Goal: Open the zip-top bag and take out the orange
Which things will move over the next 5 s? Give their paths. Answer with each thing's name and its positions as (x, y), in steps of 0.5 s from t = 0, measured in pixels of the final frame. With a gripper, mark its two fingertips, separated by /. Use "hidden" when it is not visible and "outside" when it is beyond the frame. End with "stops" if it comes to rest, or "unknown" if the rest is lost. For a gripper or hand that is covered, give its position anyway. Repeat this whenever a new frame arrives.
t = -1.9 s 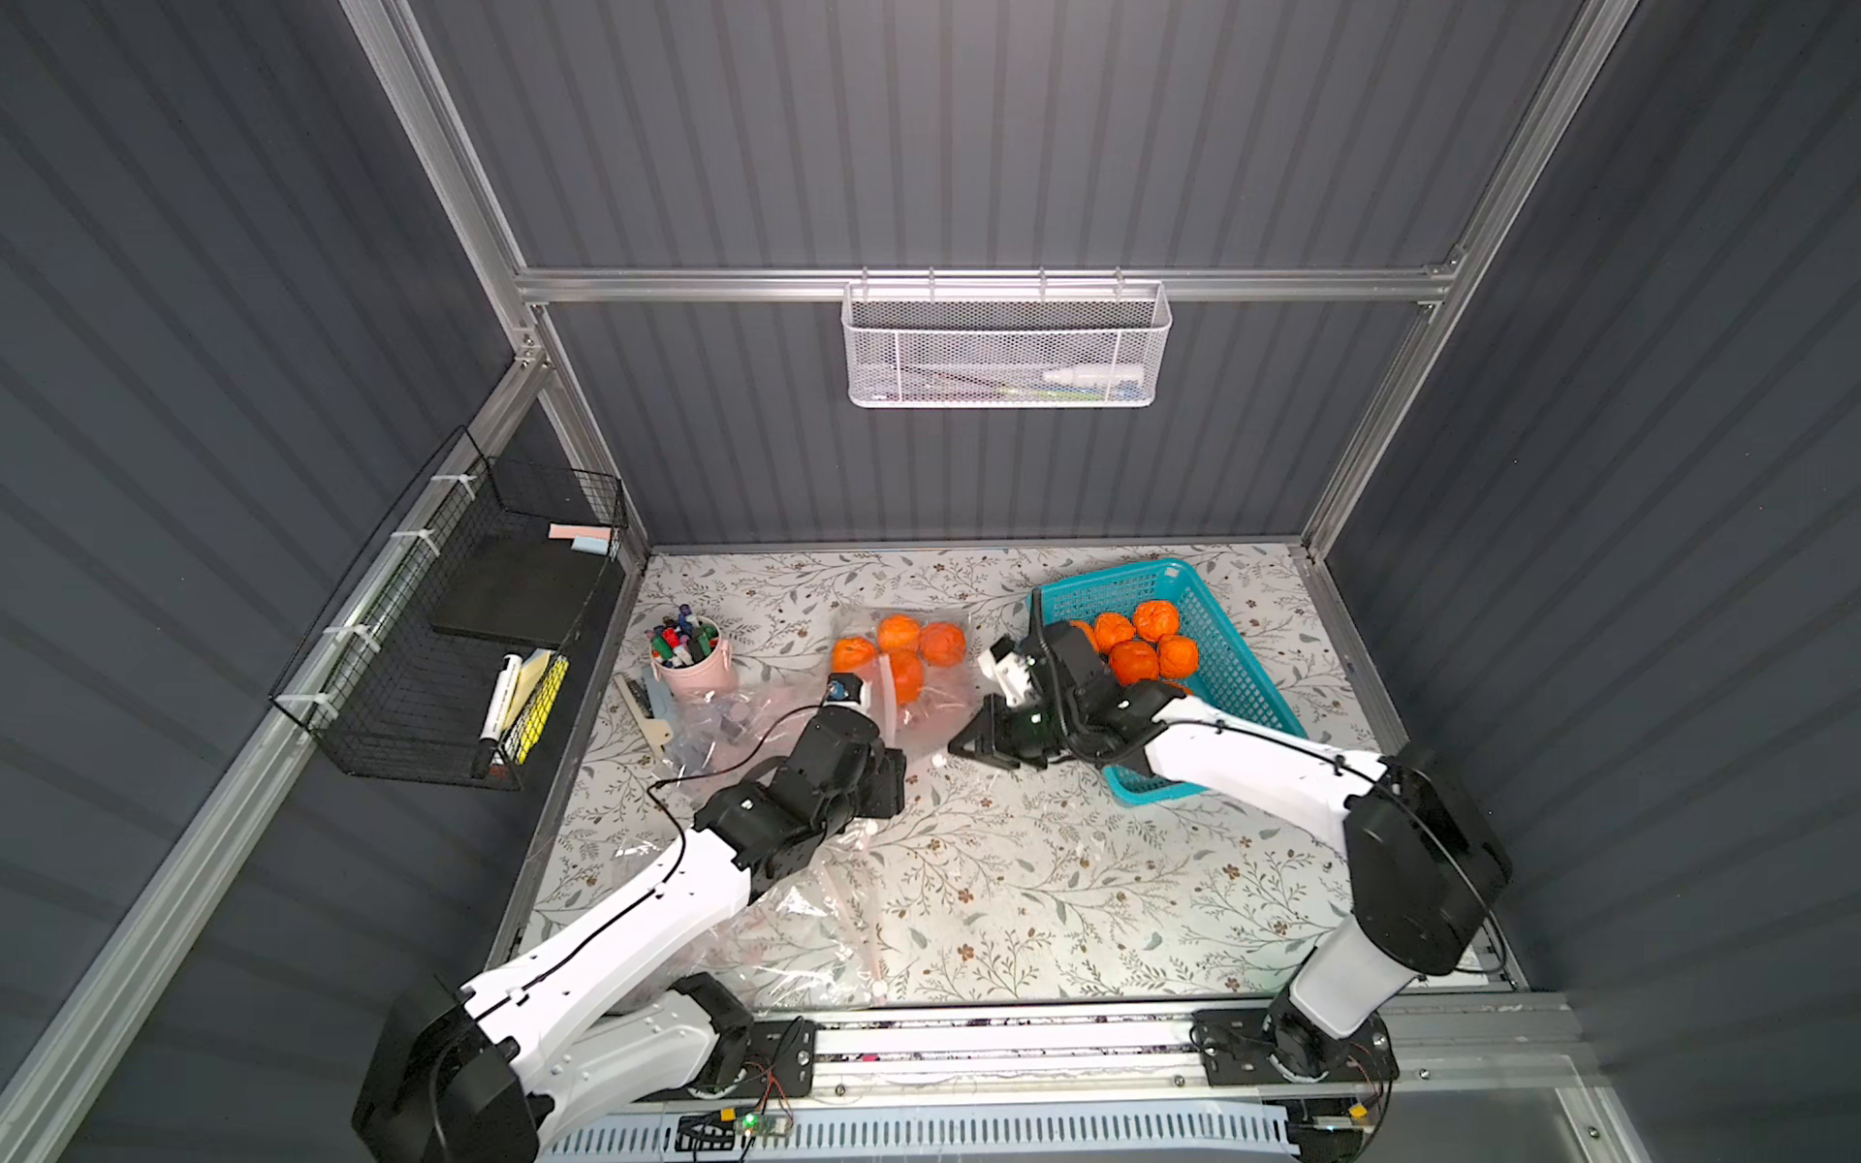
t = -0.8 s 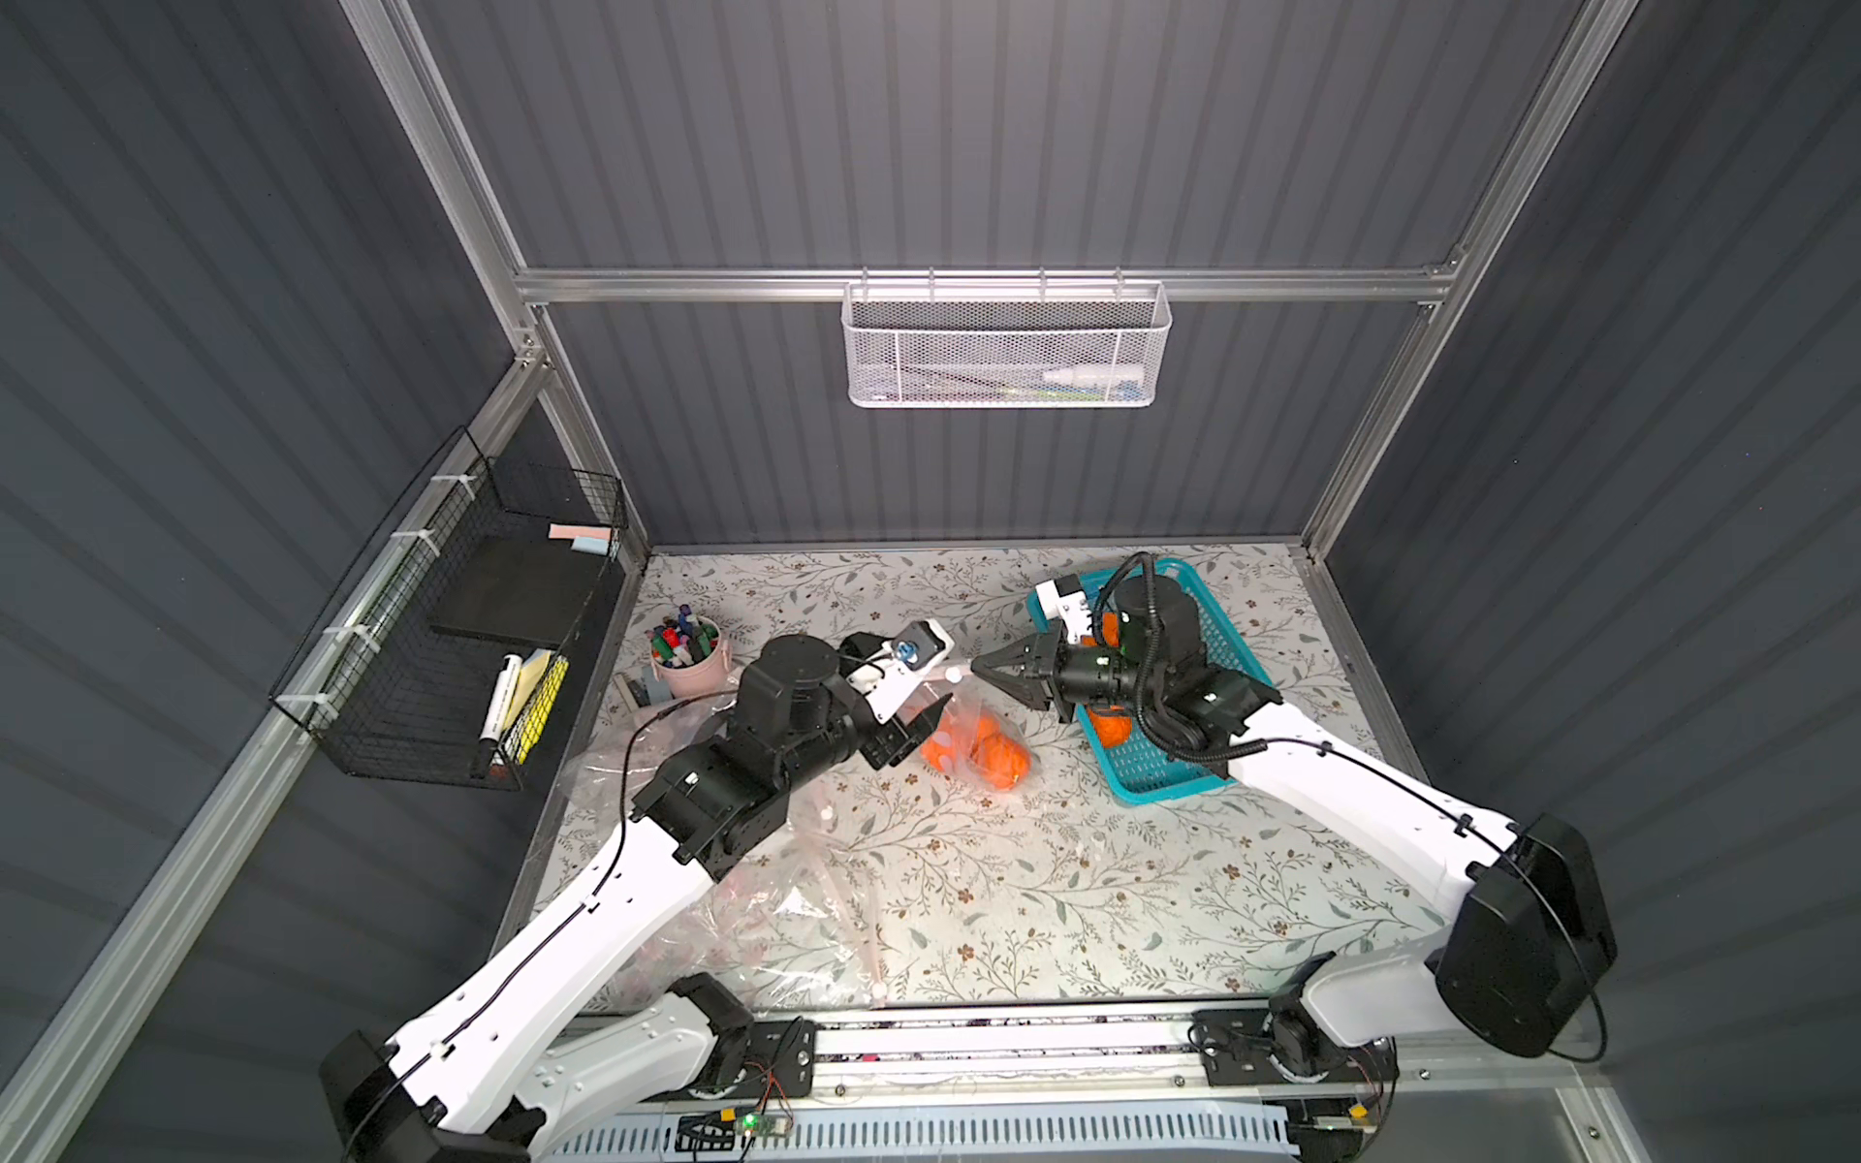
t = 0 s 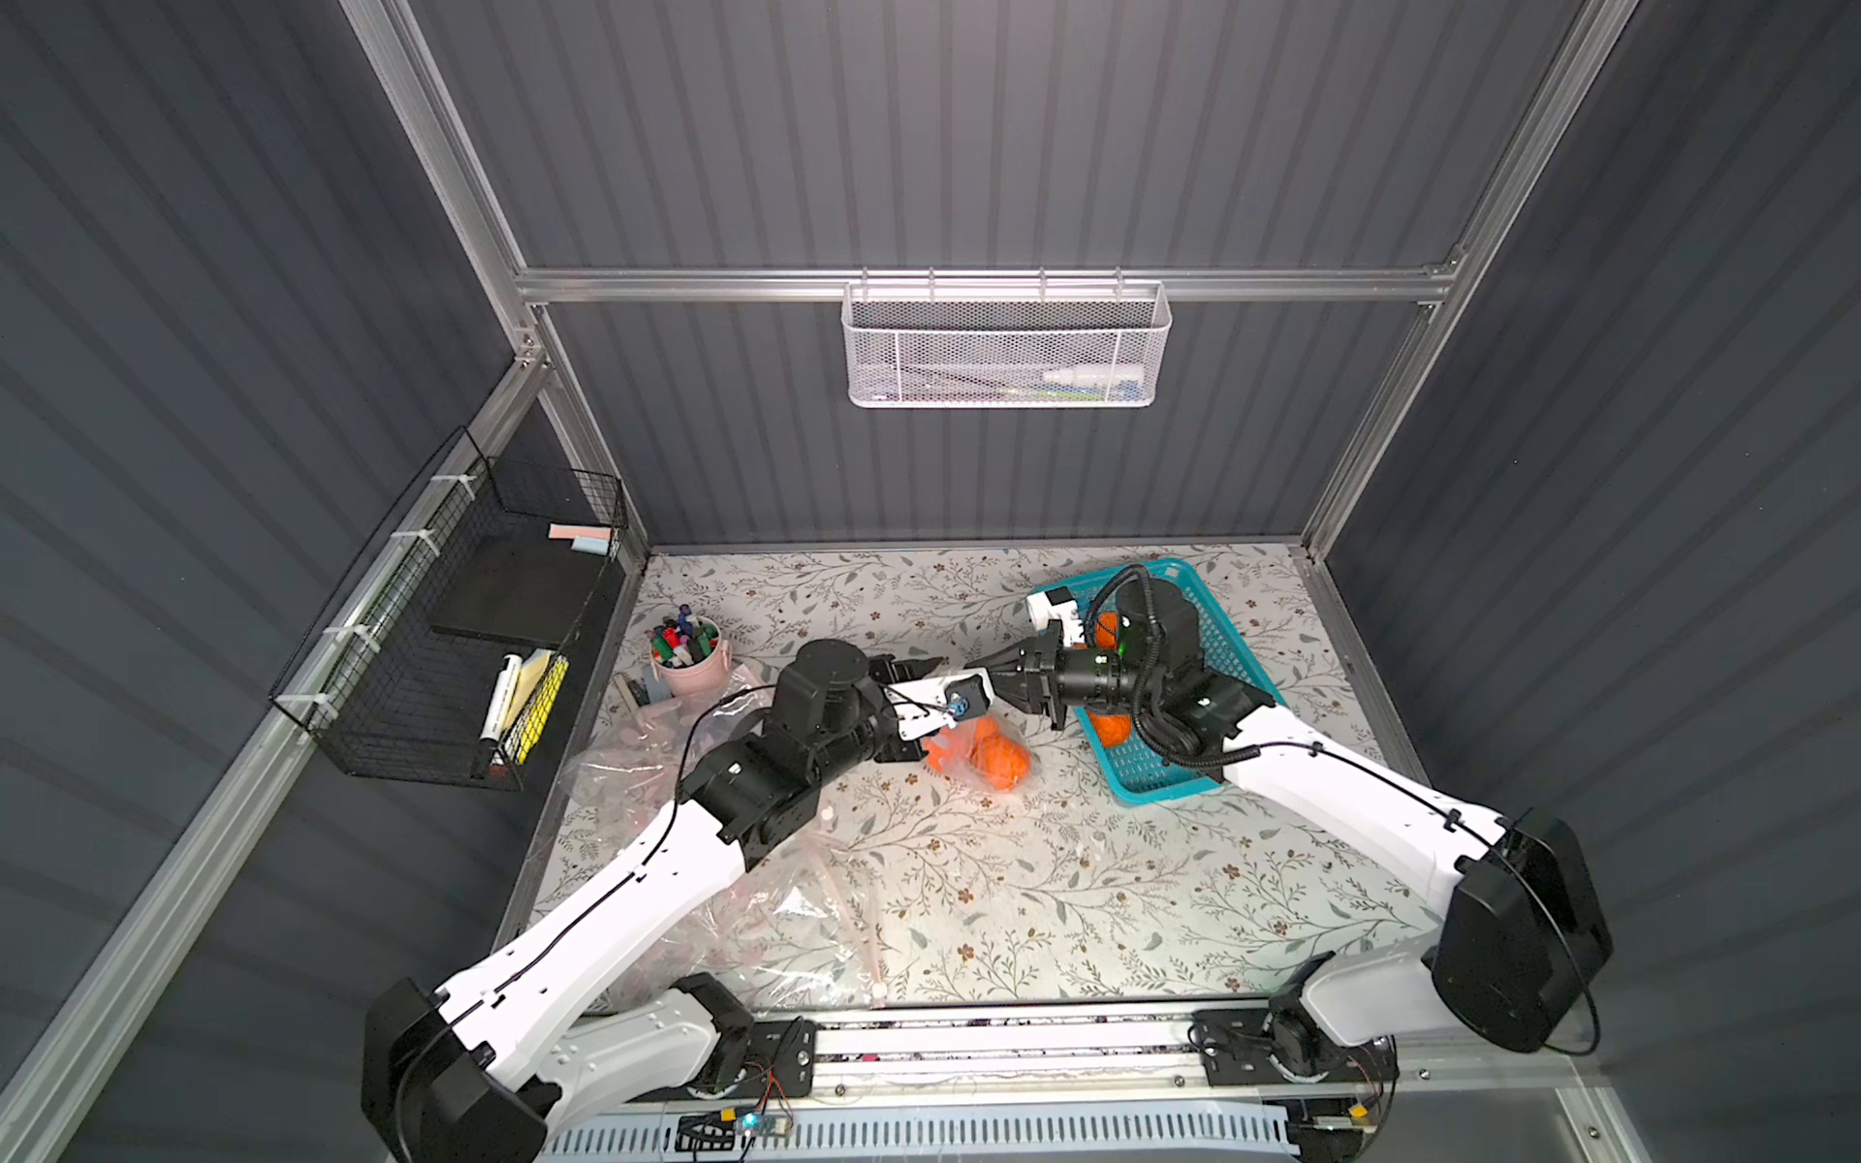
orange: (945, 750) (947, 750) (955, 743) (946, 745) (928, 760) (925, 768) (921, 777) (917, 786) (924, 793) (934, 798) (934, 806)
orange: (968, 739) (970, 739) (977, 734) (980, 731) (978, 734) (980, 739) (981, 737) (983, 736) (990, 739) (999, 743) (1006, 739)
left gripper: (974, 704)/(963, 721) (979, 704)/(968, 721) (980, 700)/(969, 718) (963, 700)/(952, 721) (933, 719)/(921, 740) (907, 736)/(896, 759) (890, 745)/(880, 768) (873, 754)/(864, 777) (914, 718)/(905, 739) (969, 670)/(960, 688) (991, 672)/(980, 689)
right gripper: (974, 663)/(977, 675) (970, 661)/(975, 673) (993, 648)/(997, 658) (1037, 627)/(1040, 636) (1057, 619)/(1060, 628) (1061, 622)/(1064, 631) (1067, 618)/(1070, 627) (1072, 614)/(1075, 623) (1068, 619)/(1071, 628) (1063, 627)/(1065, 635) (1053, 642)/(1056, 654)

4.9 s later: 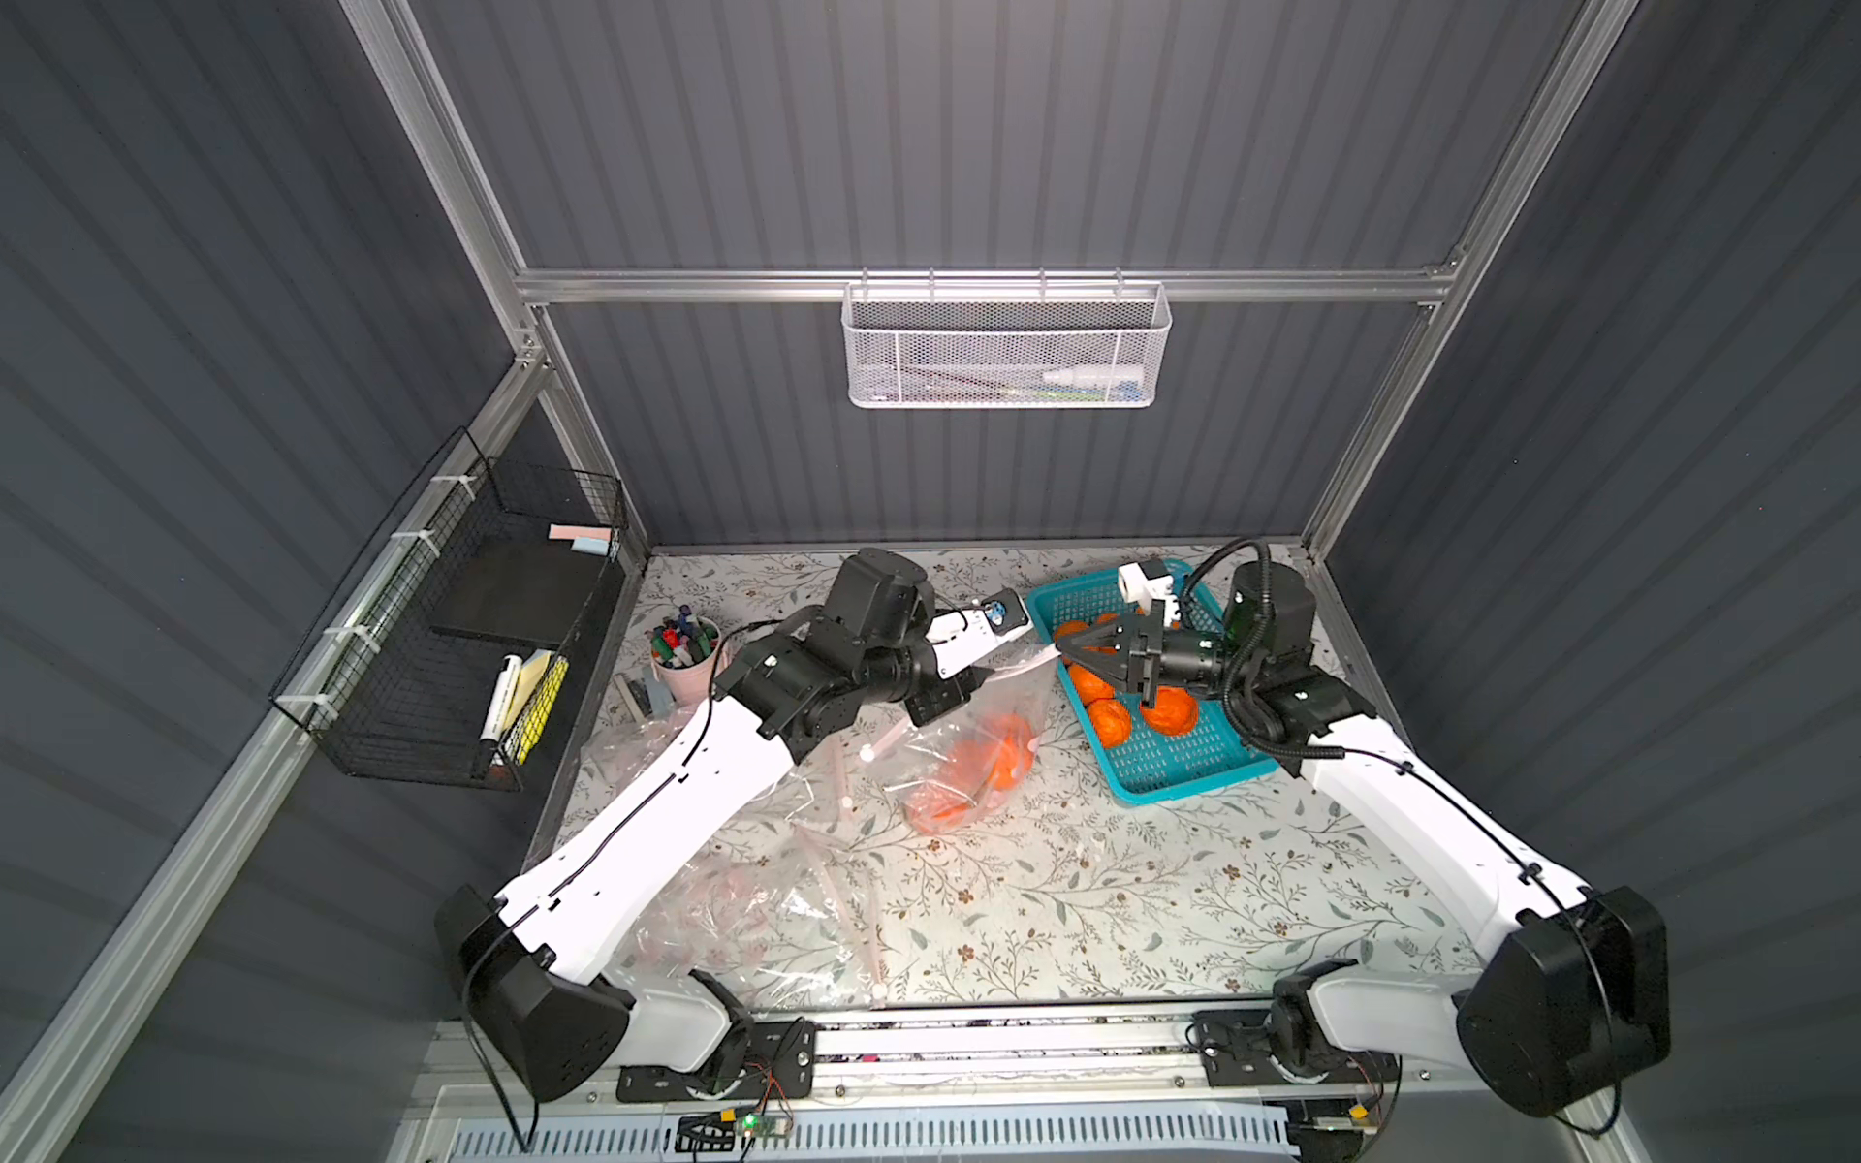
clear zip-top bag: (963, 744) (966, 752) (957, 728) (928, 659) (933, 677) (948, 721) (948, 721) (947, 724) (947, 731) stops
orange: (974, 768) (976, 773) (963, 757) (929, 710) hidden hidden hidden hidden hidden (957, 698) (955, 699)
orange: (933, 805) (935, 809) (923, 791) (891, 740) (878, 708) (869, 677) (869, 683) hidden hidden (887, 704) (887, 704)
orange: (1006, 739) (1006, 740) (988, 723) (943, 678) (922, 663) (907, 654) (907, 657) (908, 663) (904, 669) (919, 672) (919, 672)
orange: (1006, 765) (1006, 768) (994, 745) (965, 681) (955, 659) (948, 645) (951, 645) hidden hidden (965, 654) (965, 654)
left gripper: (992, 669)/(980, 686) (990, 683)/(978, 699) (977, 657)/(965, 674) (948, 570)/(936, 592) (984, 630)/(970, 657) (1041, 736)/(1024, 768) (1038, 733)/(1021, 765) (1034, 730)/(1019, 759) (1043, 722)/(1027, 750) (1008, 658)/(996, 684) (961, 625)/(952, 647)
right gripper: (1053, 640)/(1056, 651) (1056, 652)/(1059, 664) (1061, 653)/(1065, 667) (1069, 635)/(1074, 656) (1061, 680)/(1066, 698) (1050, 747)/(1053, 759) (1035, 744)/(1041, 759) (1024, 729)/(1027, 747) (1028, 740)/(1031, 755) stops

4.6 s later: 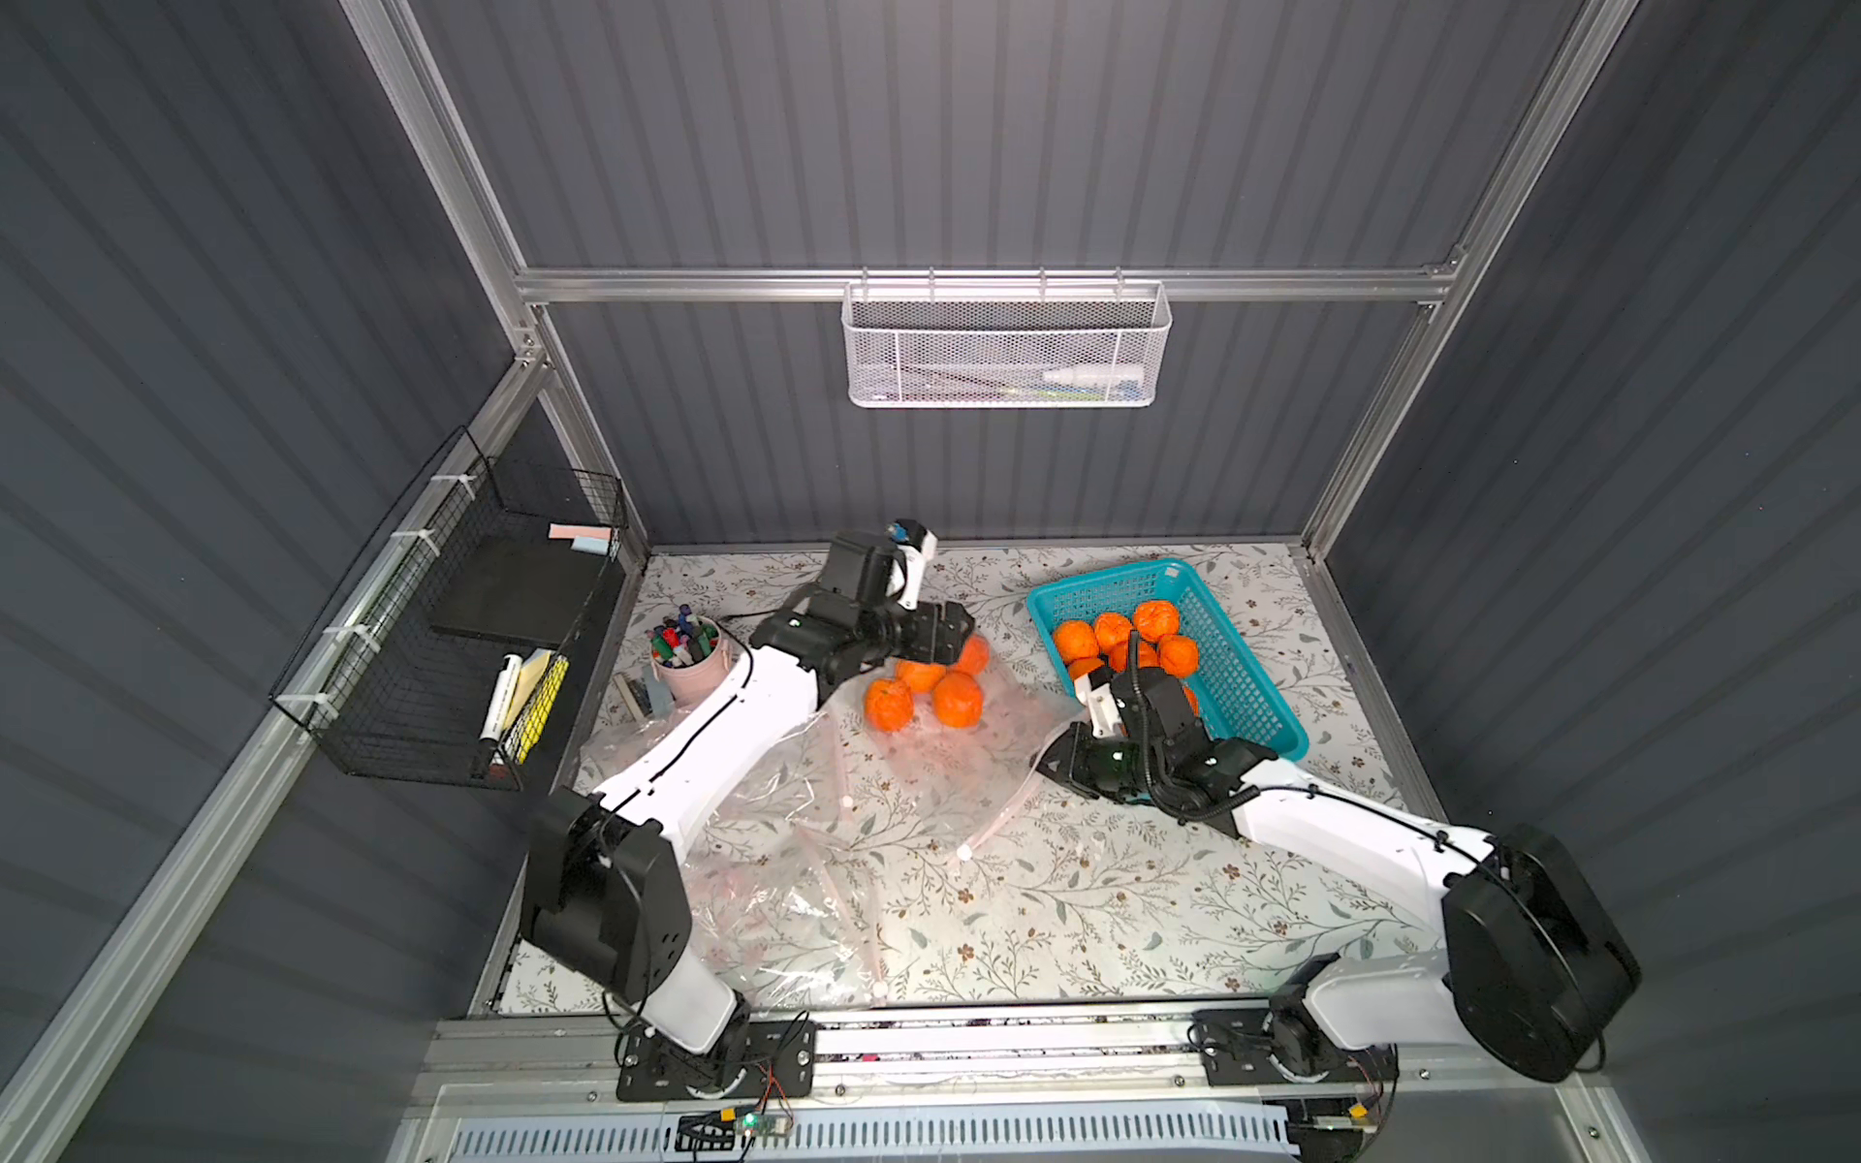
clear zip-top bag: (957, 741) (955, 741) (953, 742) (946, 756) (924, 758) (926, 770) stops
orange: (957, 698) (955, 700) (954, 702) (953, 716) (936, 726) (950, 738) (952, 743) (945, 748) (940, 754) stops
orange: (887, 704) (887, 704) (887, 708) (883, 736) (862, 740) (888, 757) (900, 772) (896, 781) (892, 788) stops
orange: (919, 672) (919, 672) (918, 676) (910, 698) (899, 704) (913, 712) (916, 725) (911, 735) stops
orange: (965, 654) (965, 654) (967, 658) (953, 672) (938, 674) (959, 684) (962, 693) (947, 698) (932, 703) stops
left gripper: (974, 619)/(965, 645) (956, 627)/(948, 647) (943, 638)/(935, 655) (921, 649)/(916, 666) (917, 651)/(909, 668) (951, 657)/(940, 675) (959, 664)/(947, 681) (946, 666)/(936, 685) stops
right gripper: (1032, 759)/(1035, 770) (1022, 753)/(1025, 765) (1014, 750)/(1017, 762) (1003, 755)/(1006, 766) (997, 777)/(999, 789) (998, 787)/(1001, 799) (1004, 794)/(1007, 805) stops

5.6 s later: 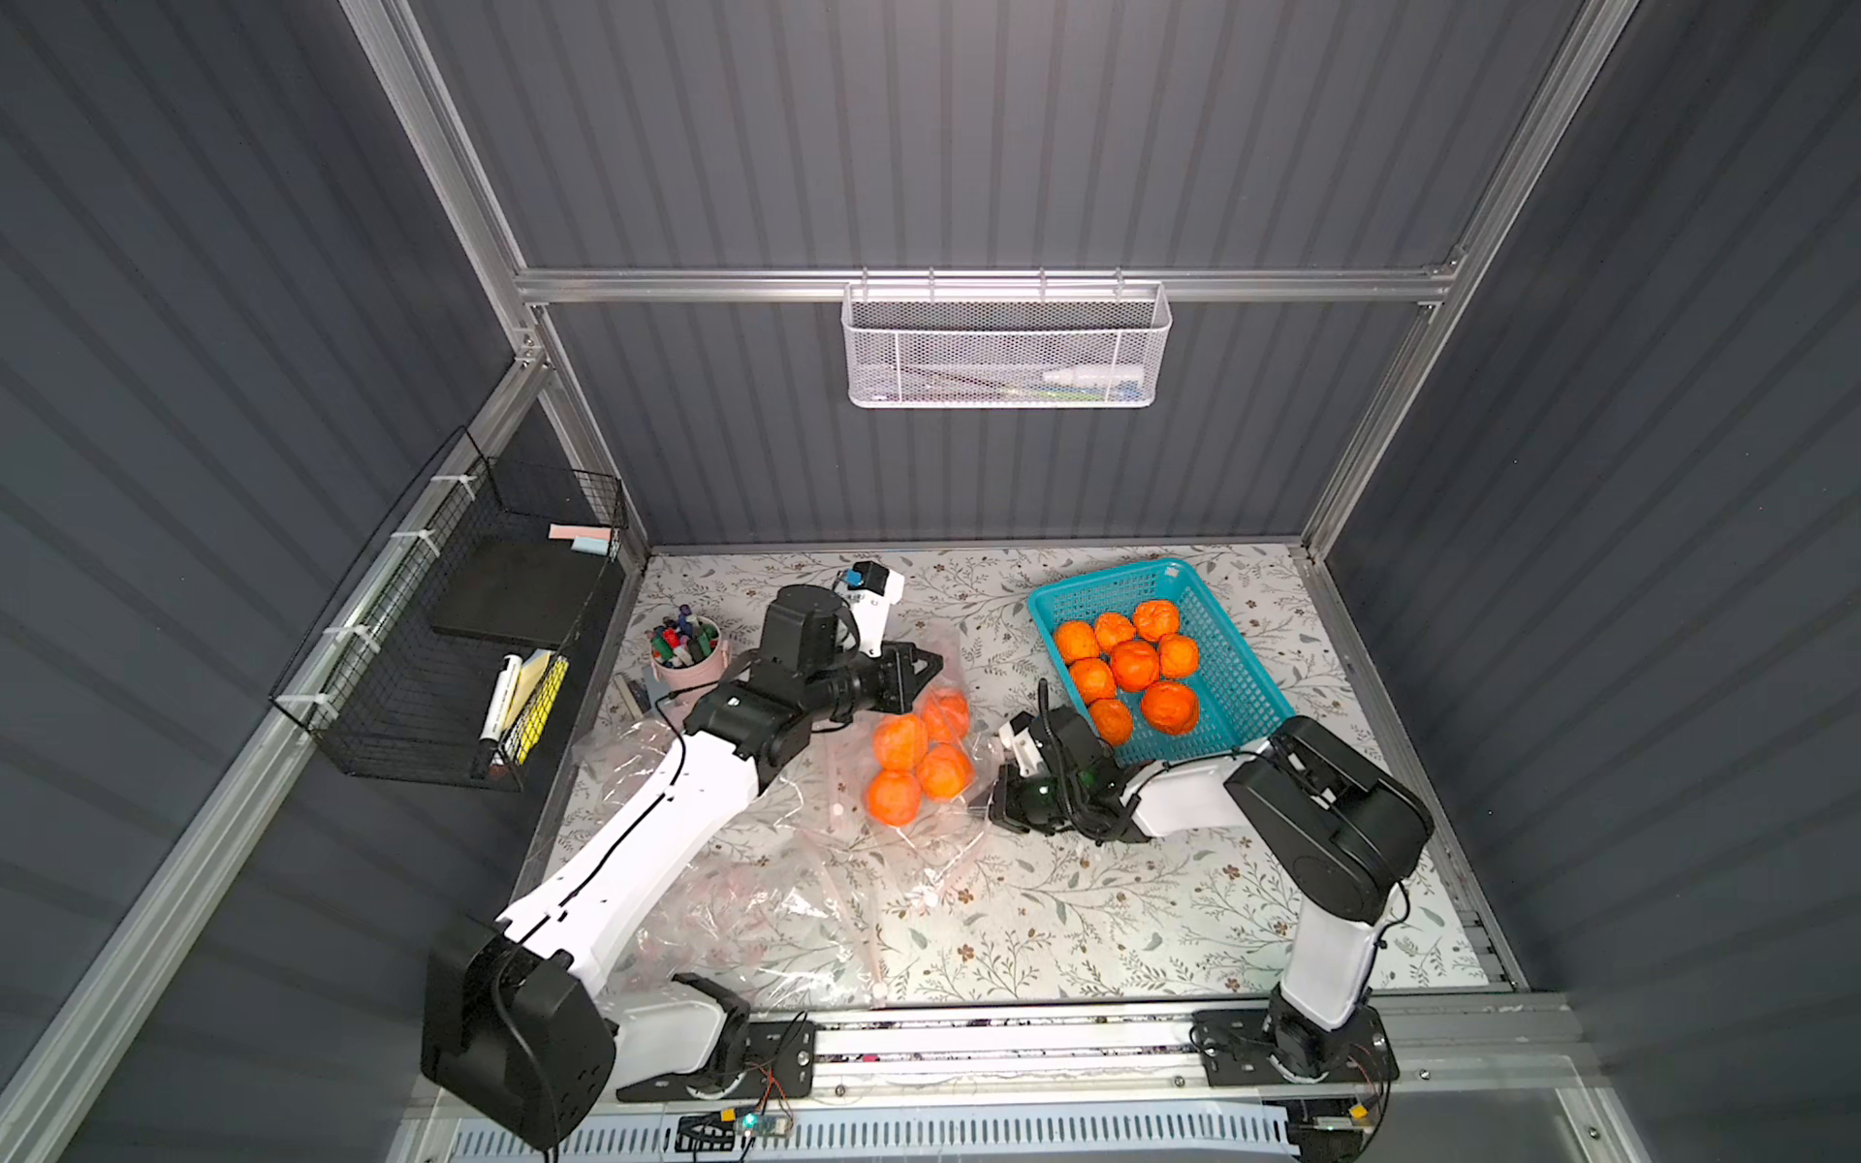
orange: (893, 797) (901, 824) (888, 818) (886, 816) (878, 811) (879, 809) (881, 815) (882, 818) (891, 826) (908, 848) (913, 845)
orange: (898, 741) (904, 769) (869, 768) (868, 767) (861, 765) (861, 765) (861, 765) (865, 768) (872, 776) (885, 796) (888, 794)
orange: (945, 715) (937, 726) (906, 732) (904, 732) (901, 730) (902, 731) (904, 736) stops
left gripper: (942, 660)/(930, 683) (923, 671)/(914, 694) (889, 645)/(886, 679) (919, 747)/(908, 774) (881, 729)/(878, 754) (879, 720)/(876, 744) (884, 718)/(878, 744) (885, 716)/(875, 745) (883, 726)/(873, 755) (870, 759)/(864, 785) (872, 759)/(866, 785)
right gripper: (989, 808)/(992, 820) (989, 808)/(992, 820) (983, 806)/(986, 817) (982, 805)/(985, 817) (974, 805)/(977, 817) (973, 802)/(976, 814) (967, 792)/(970, 804) (963, 795)/(966, 808) (964, 790)/(967, 805) (957, 782)/(960, 804) (946, 768)/(949, 794)

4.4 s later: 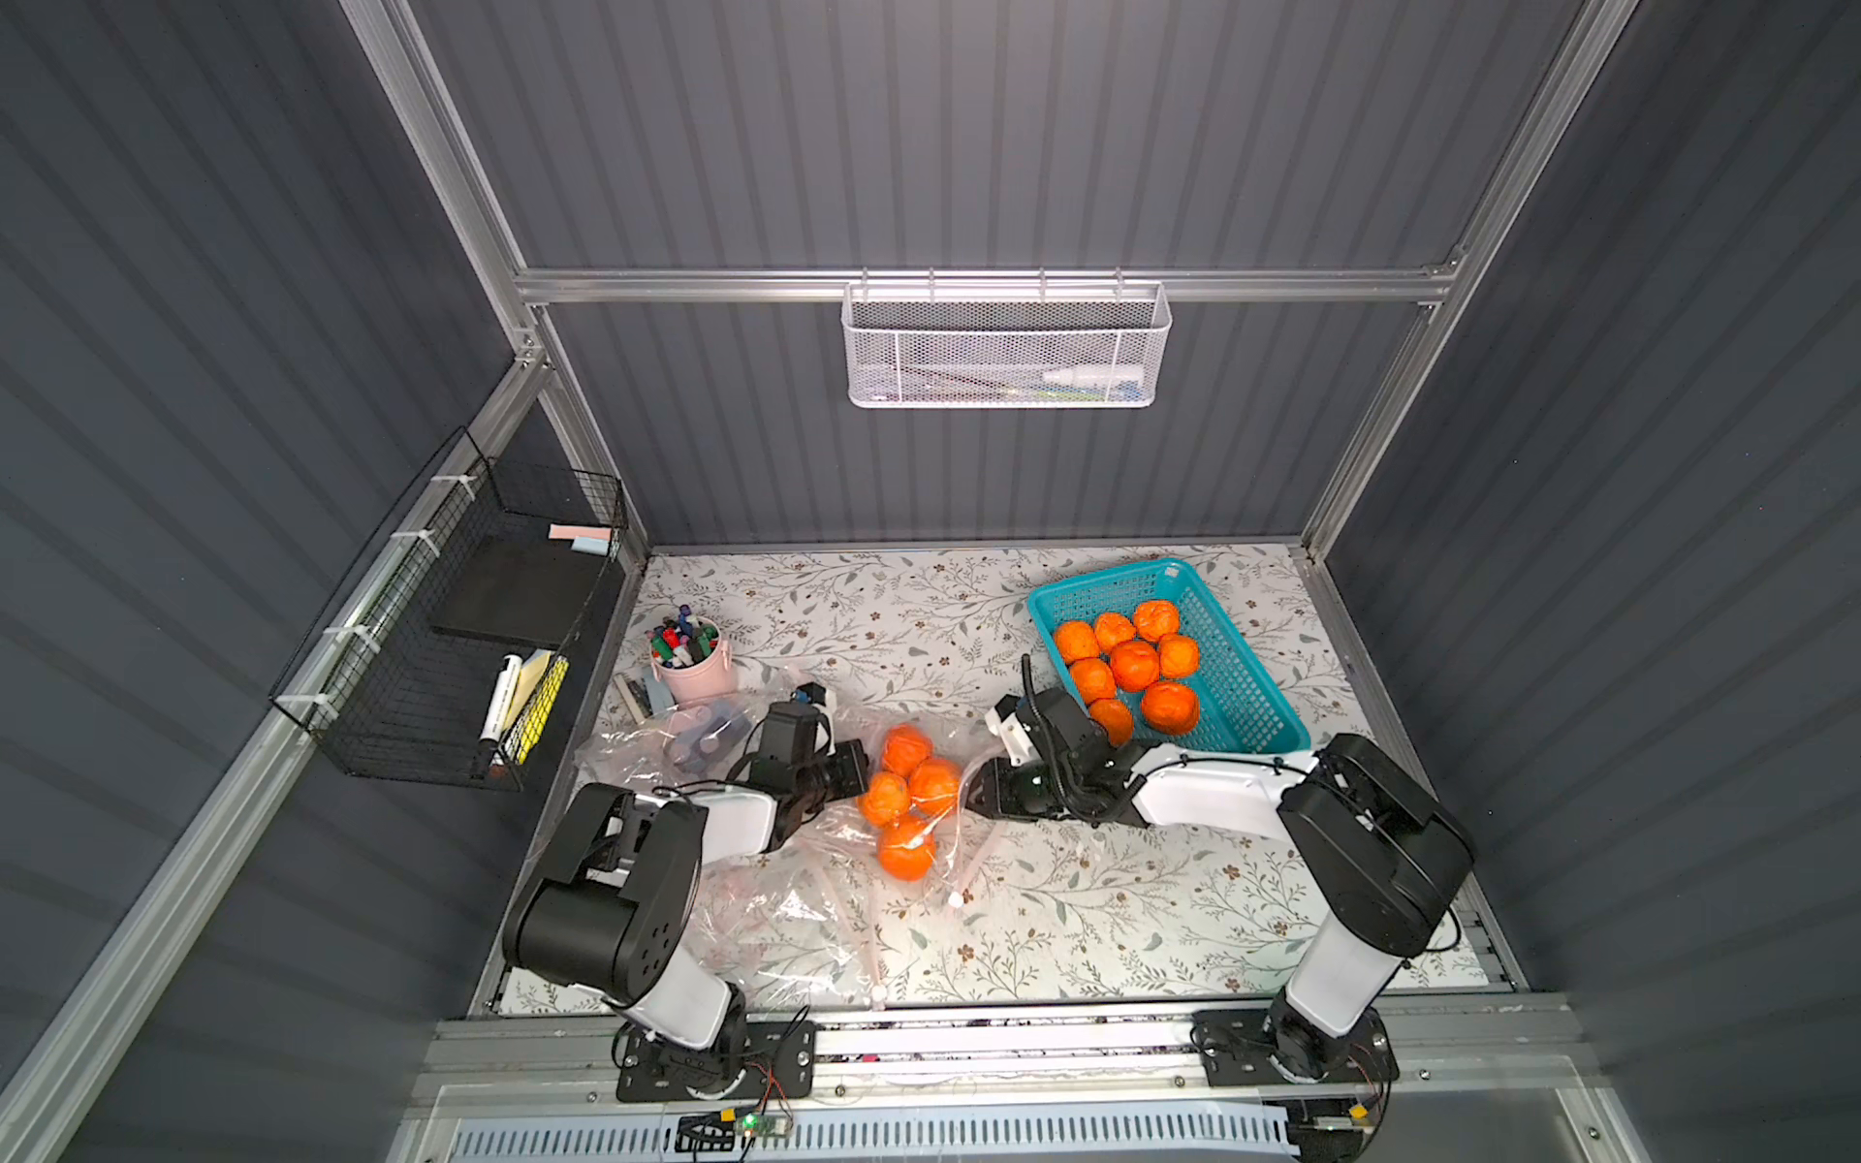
orange: (936, 788) (935, 782) (934, 776) (938, 775) (965, 793) (1029, 776) (1084, 750) (1134, 725) (1181, 701) stops
orange: (1169, 707) (1169, 707) (1169, 707) (1169, 707) (1169, 707) hidden hidden hidden (1218, 747) hidden hidden
right gripper: (960, 785)/(963, 805) (948, 771)/(951, 796) (937, 757)/(940, 787) (937, 754)/(939, 788) (967, 772)/(965, 807) (1035, 758)/(1034, 793) (1088, 730)/(1092, 762) (1136, 701)/(1145, 731) (1181, 675)/(1195, 701) (1137, 712)/(1162, 748) (1093, 751)/(1128, 795)

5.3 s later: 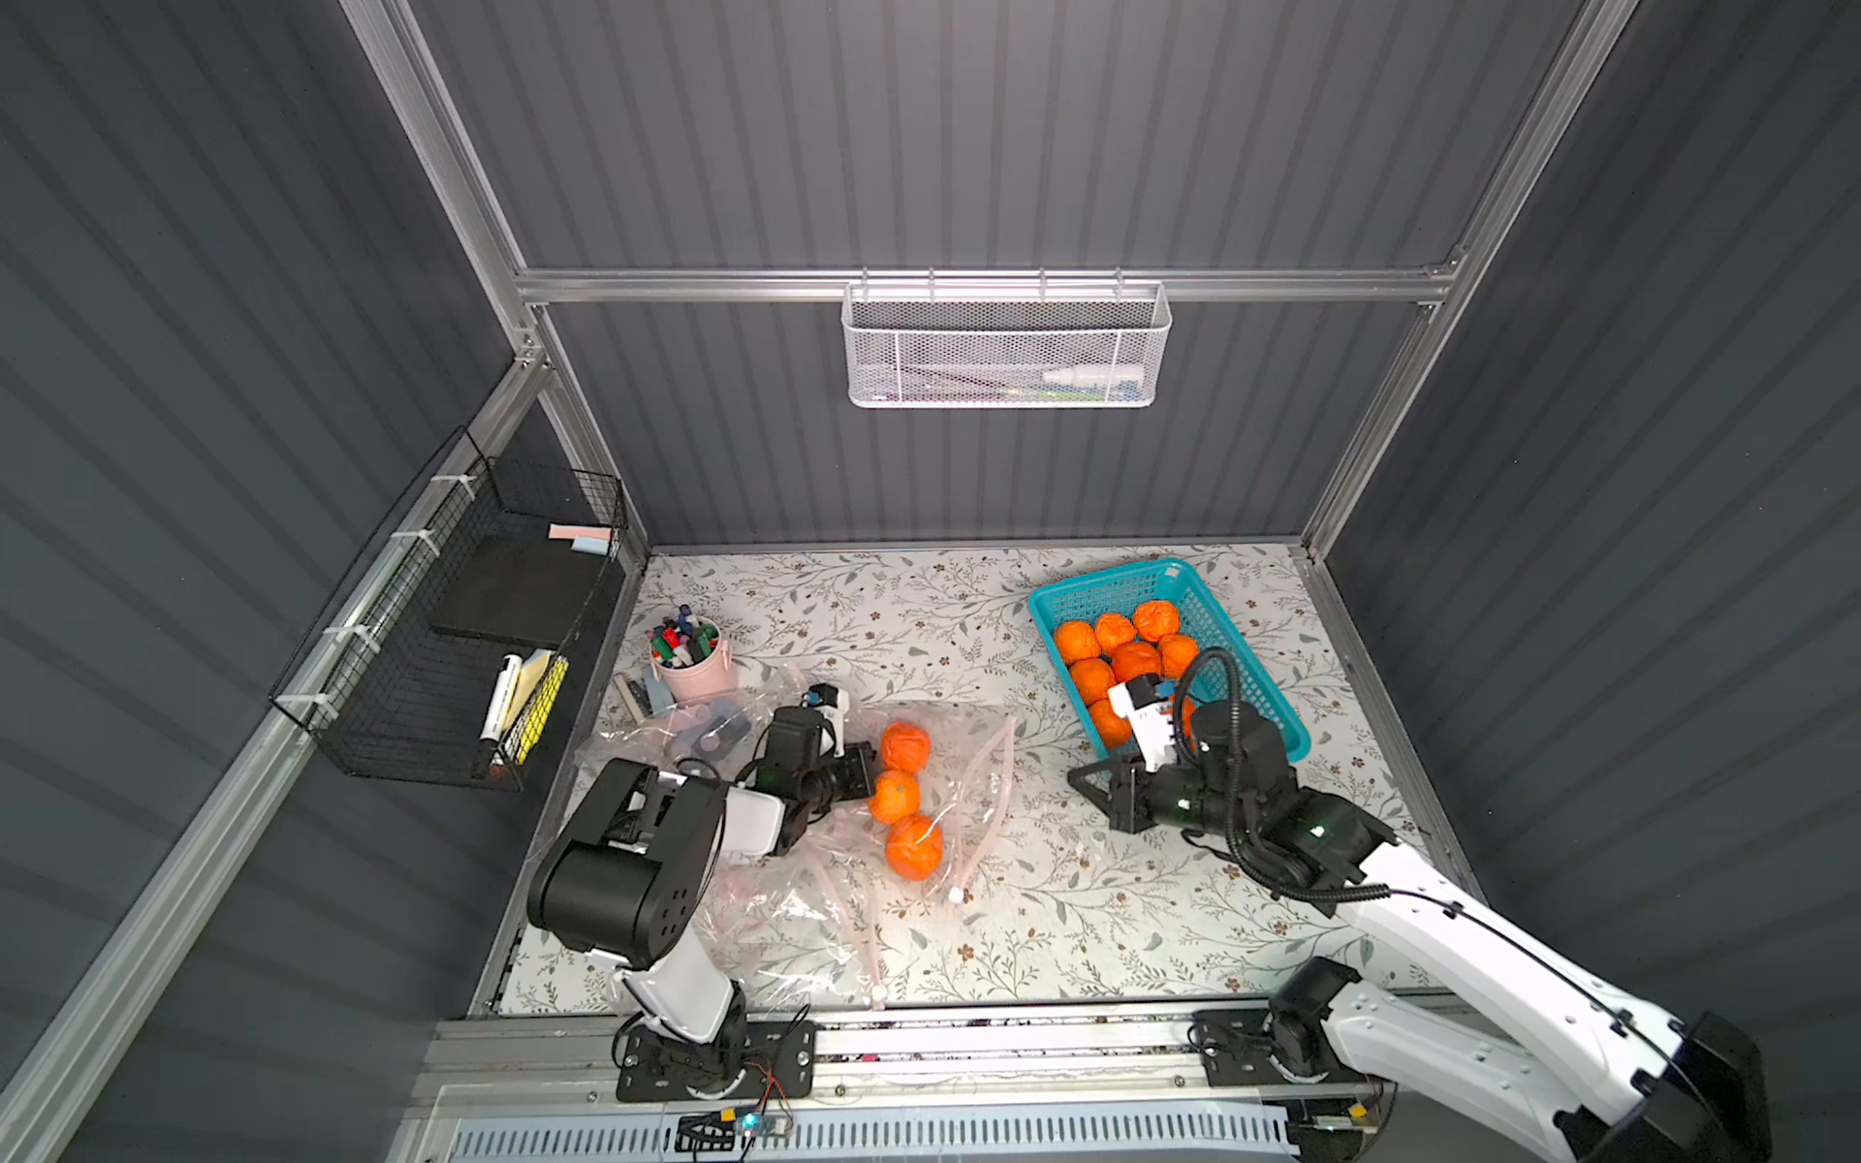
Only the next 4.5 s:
clear zip-top bag: (936, 797) (936, 797) (919, 797) (910, 800) (901, 802) (893, 805) (888, 805) (883, 805) (876, 805) (906, 801)
orange: (913, 849) (913, 849) (913, 849) (902, 854) (892, 859) (881, 864) (876, 862) (871, 861) (862, 861) (913, 837)
right gripper: (1067, 773)/(1108, 823) (997, 814)/(1015, 849) (951, 785)/(963, 826) (932, 802)/(944, 842) (914, 820)/(926, 859) (896, 837)/(907, 875) (888, 837)/(901, 875) (881, 837)/(895, 875) (873, 835)/(888, 873) (924, 818)/(929, 853)

